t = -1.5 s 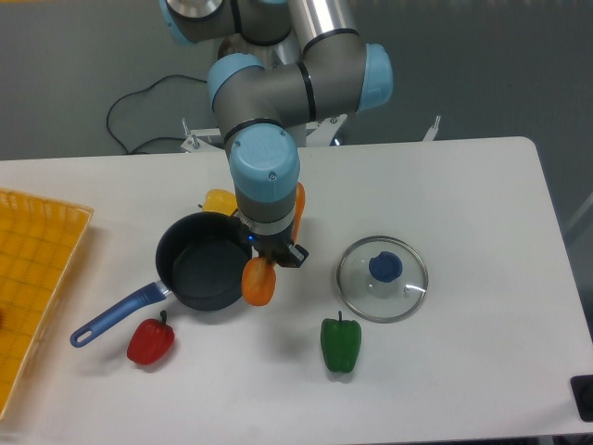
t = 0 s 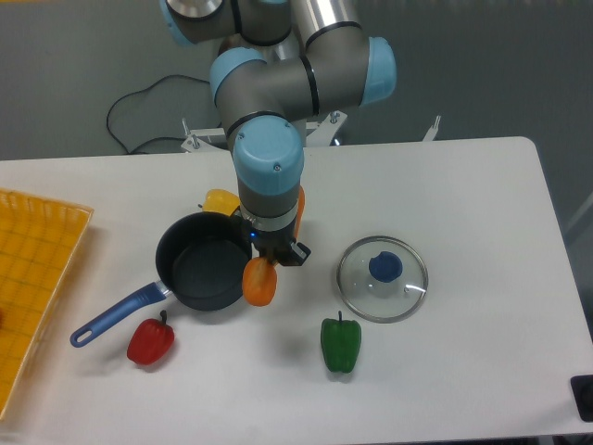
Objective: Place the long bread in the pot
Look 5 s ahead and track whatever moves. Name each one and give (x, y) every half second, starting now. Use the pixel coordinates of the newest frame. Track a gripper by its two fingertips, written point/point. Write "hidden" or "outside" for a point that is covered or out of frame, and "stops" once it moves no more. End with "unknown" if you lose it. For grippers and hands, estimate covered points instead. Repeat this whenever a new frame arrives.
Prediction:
long orange bread: (274, 244) (272, 244) (270, 244) (266, 245) (248, 249) (224, 258) (204, 270) (193, 274) (189, 274) (186, 272) (184, 272)
gripper: (274, 261)/(267, 257) (271, 262)/(264, 258) (271, 262)/(264, 258) (263, 269)/(255, 264) (245, 273)/(237, 268) (211, 282)/(202, 277) (195, 295)/(187, 290) (185, 297)/(177, 291) (180, 296)/(172, 289) (179, 295)/(170, 289) (174, 292)/(165, 285)

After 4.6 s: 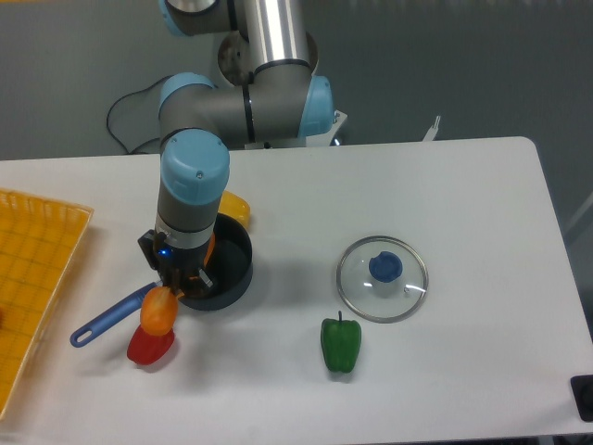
long orange bread: (185, 272) (183, 272) (183, 276) (185, 279) (187, 277) (186, 276) (185, 278) (185, 282) stops
gripper: (178, 295)/(169, 289) (174, 292)/(165, 285) (174, 299)/(166, 292) (178, 297)/(170, 290) (179, 295)/(171, 288) (182, 292)/(172, 285) (186, 302)/(163, 282) (197, 307)/(158, 274) (202, 304)/(165, 271) (221, 295)/(185, 259) (267, 274)/(237, 235)

